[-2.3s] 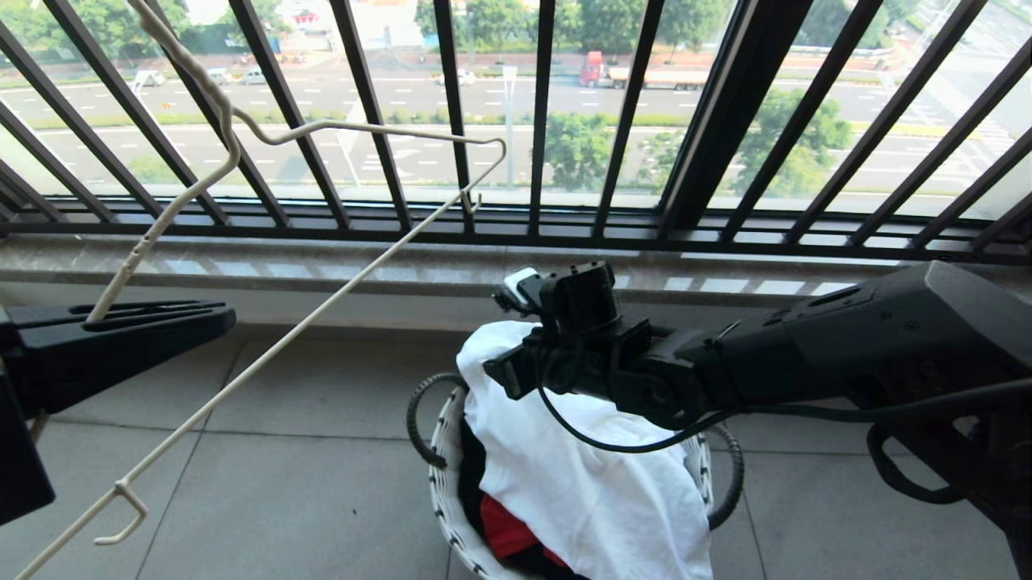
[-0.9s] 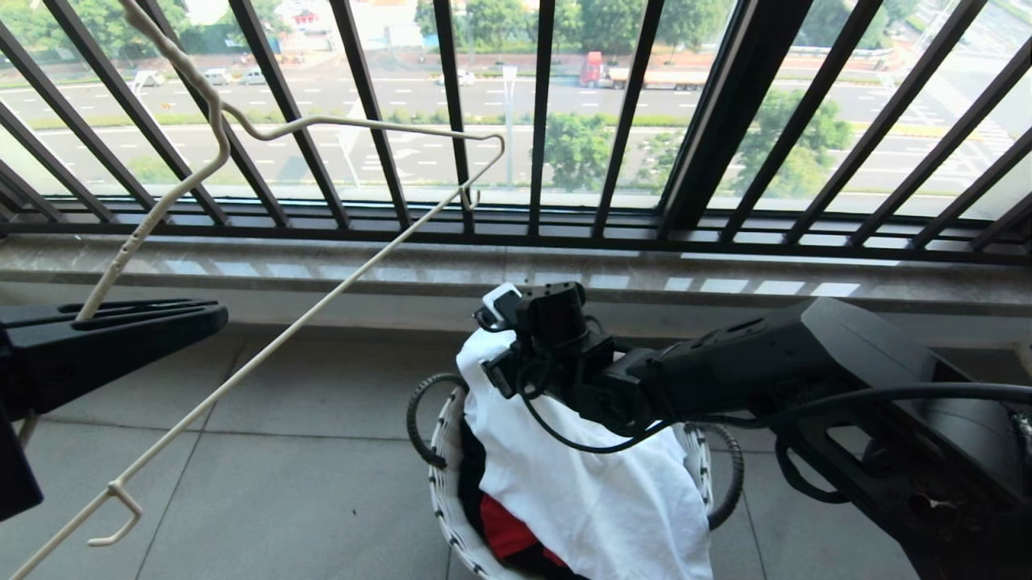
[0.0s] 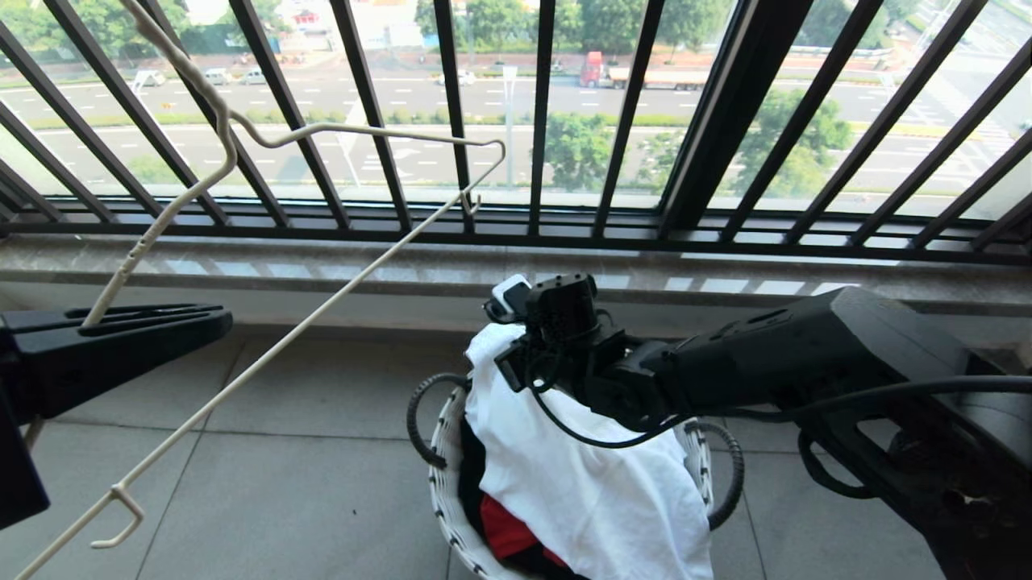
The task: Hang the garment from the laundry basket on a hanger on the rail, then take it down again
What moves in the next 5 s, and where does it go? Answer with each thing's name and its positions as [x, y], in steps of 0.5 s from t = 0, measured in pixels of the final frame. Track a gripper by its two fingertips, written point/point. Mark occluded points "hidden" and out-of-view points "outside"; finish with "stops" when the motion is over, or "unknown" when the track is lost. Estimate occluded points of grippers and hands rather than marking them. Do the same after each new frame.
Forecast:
beige wire hanger: [218, 267] [212, 264] [200, 255] [183, 244] [179, 242] [183, 245] [177, 240] [179, 242] [176, 239] [174, 236] [184, 243]
robot's left gripper: [220, 311]/[226, 315] [217, 309]/[223, 313] [199, 301]/[205, 305] [174, 290]/[180, 294] [178, 295]/[184, 299] [177, 293]/[183, 298] [173, 290]/[179, 294] [175, 291]/[181, 296] [173, 290]/[179, 294] [165, 282]/[171, 286] [181, 290]/[187, 295]
robot's right gripper: [511, 344]/[512, 343] [513, 323]/[514, 322] [500, 292]/[501, 291] [549, 354]/[550, 353] [630, 409]/[631, 408] [657, 441]/[659, 440] [613, 444]/[620, 438] [604, 463]/[648, 426] [580, 468]/[616, 433] [558, 476]/[568, 468] [511, 491]/[566, 453]

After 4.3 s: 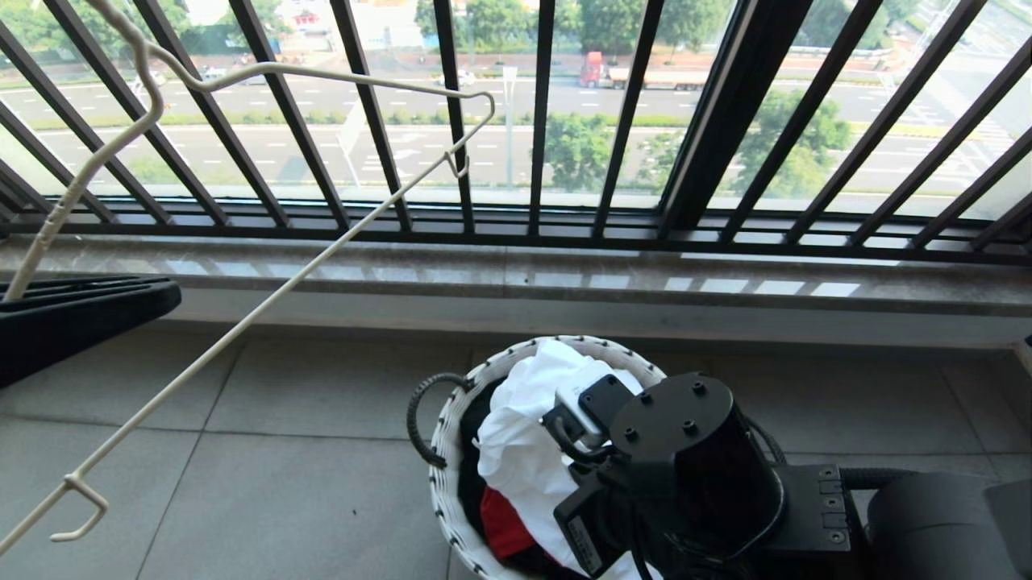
beige wire hanger: [171, 234] [181, 241] [184, 243] [171, 235] [158, 227] [148, 219] [141, 214] [140, 214] [137, 213] [135, 211] [141, 217]
robot's left gripper: [167, 283]/[172, 287] [175, 288]/[181, 293] [183, 291]/[189, 295] [167, 284]/[173, 289] [151, 277]/[156, 281] [138, 273]/[144, 278] [130, 270]/[135, 274] [129, 270]/[134, 274] [124, 269]/[129, 273] [119, 267]/[125, 272] [127, 275]/[133, 280]
robot's right gripper: [570, 470]/[571, 468] [521, 483]/[566, 453] [509, 474]/[575, 432] [526, 431]/[600, 387] [552, 418]/[626, 374] [581, 395]/[662, 351] [580, 379]/[662, 338] [568, 392]/[645, 351] [567, 379]/[644, 339] [574, 366]/[648, 327] [568, 363]/[639, 321]

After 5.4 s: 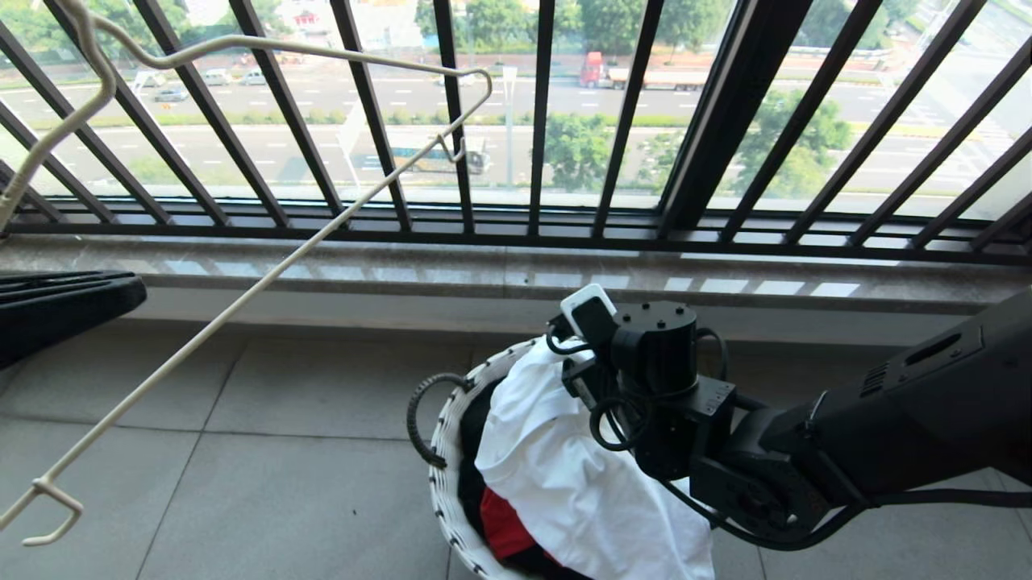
beige wire hanger: [144, 221] [138, 218] [133, 215] [154, 233] [177, 257] [193, 271] [207, 282] [210, 280] [212, 278] [216, 284] [208, 286]
white T-shirt: [593, 467] [593, 466] [593, 466] [596, 458] [599, 435] [600, 426] [599, 422] [597, 424] [597, 426] [597, 432] [595, 438]
robot's left gripper: [130, 278]/[135, 283] [119, 277]/[124, 282] [114, 275]/[118, 281] [132, 289]/[137, 294] [166, 316]/[171, 322] [185, 333]/[190, 340] [196, 335]/[201, 341] [203, 347]/[208, 353] [204, 328]/[209, 334] [209, 334]/[214, 340] [206, 336]/[211, 343]
robot's right gripper: [568, 360]/[638, 318] [566, 356]/[635, 314] [585, 345]/[619, 325] [603, 320]/[605, 319] [597, 265]/[600, 264] [597, 230]/[601, 229] [595, 234]/[598, 233] [592, 241]/[595, 240] stops

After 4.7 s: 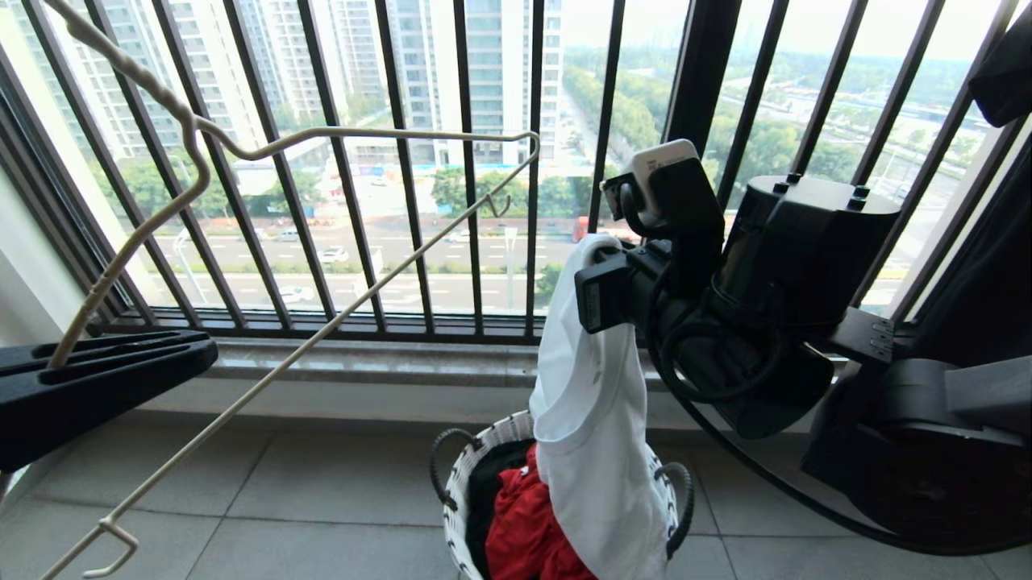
beige wire hanger: [216, 287] [201, 285] [215, 303] [258, 342] [307, 380] [340, 403] [373, 426] [403, 432] [430, 420] [457, 407] [446, 380]
robot's left gripper: [209, 336]/[214, 342] [205, 338]/[210, 344] [208, 346]/[214, 353] [243, 376]/[248, 383] [238, 472]/[242, 481] [301, 510]/[304, 520] [332, 486]/[336, 494] [331, 480]/[335, 488] [360, 444]/[365, 451] [397, 490]/[402, 498] [414, 420]/[420, 424]
robot's right gripper: [592, 245]/[595, 244] [590, 249]/[593, 248] [591, 249]/[594, 248] [605, 239]/[608, 238] [626, 237]/[629, 236] [626, 236]/[629, 235] [613, 241]/[616, 239] [612, 242]/[615, 241] [612, 239]/[615, 238] stops

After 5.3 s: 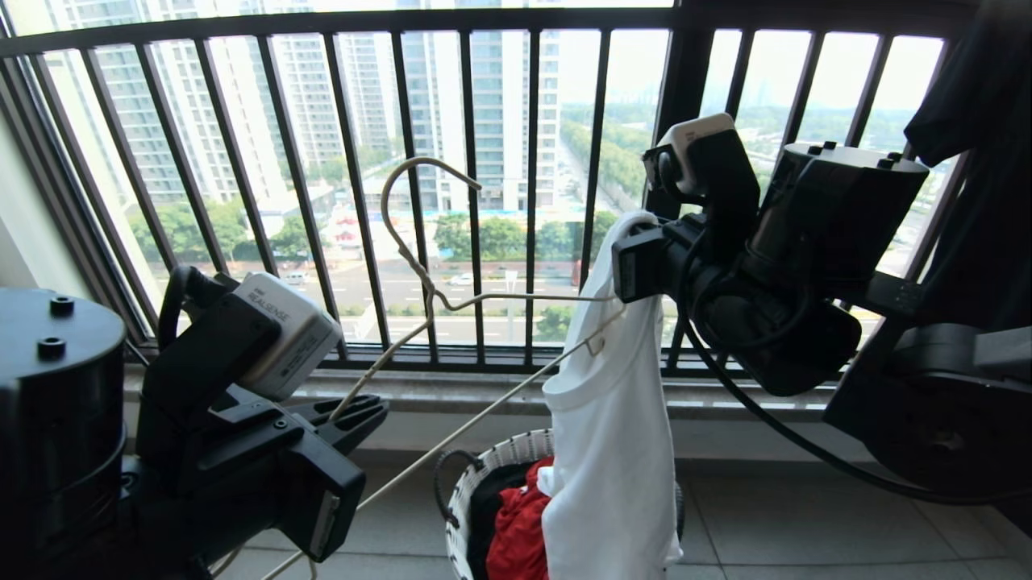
beige wire hanger: [426, 358] [420, 348] [429, 342] [448, 329] [468, 317] [487, 323] [492, 321] [492, 316] [495, 305] [507, 304] [507, 296]
white T-shirt: [613, 425] [613, 422] [609, 427] [615, 414] [620, 401] [592, 406] [556, 419] [551, 420] [553, 411] [560, 411] [560, 404]
robot's left gripper: [380, 398]/[387, 403] [372, 387]/[379, 392] [391, 385]/[398, 389] [425, 375]/[432, 378] [437, 352]/[444, 354] [465, 362]/[472, 364] [474, 351]/[481, 353] [477, 354]/[483, 356] [475, 343]/[482, 345] [496, 342]/[503, 344] [498, 349]/[505, 351]
robot's right gripper: [631, 222]/[634, 221] [636, 221]/[639, 220] [621, 231]/[624, 230] [606, 236]/[609, 235] [591, 225]/[594, 224] [537, 240]/[541, 239] [495, 281]/[499, 280] [499, 278]/[503, 277] [522, 262]/[526, 261] stops

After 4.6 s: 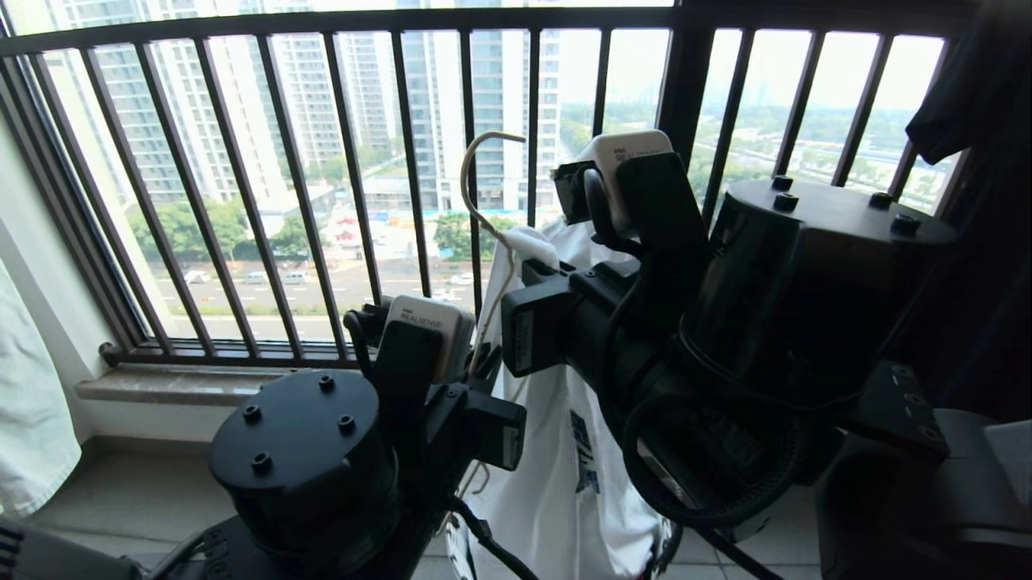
beige wire hanger: [510, 304] [506, 294] [503, 284] [480, 254] [474, 227] [485, 283] [470, 304] [452, 327] [442, 342] [439, 349] [436, 355]
white T-shirt: [561, 411] [559, 403] [558, 395] [538, 356] [535, 333] [535, 368] [527, 383] [515, 396] [510, 405] [510, 409] [510, 413]
robot's left gripper: [497, 346]/[504, 348] [498, 348]/[505, 349] [494, 326]/[501, 328] [454, 289]/[461, 290] [451, 272]/[458, 274] [466, 324]/[473, 326] [456, 352]/[462, 356] [432, 373]/[437, 377] [424, 402]/[428, 407] [414, 424]/[417, 429] [406, 426]/[409, 433]
robot's right gripper: [522, 263]/[527, 262] [521, 267]/[526, 266] [488, 277]/[558, 257] [494, 252]/[599, 224] [604, 181]/[684, 158] [700, 155]/[702, 155] [670, 144]/[672, 143] [651, 243]/[660, 226] [569, 296]/[600, 219] [538, 335]/[572, 233] [512, 366]/[537, 245]

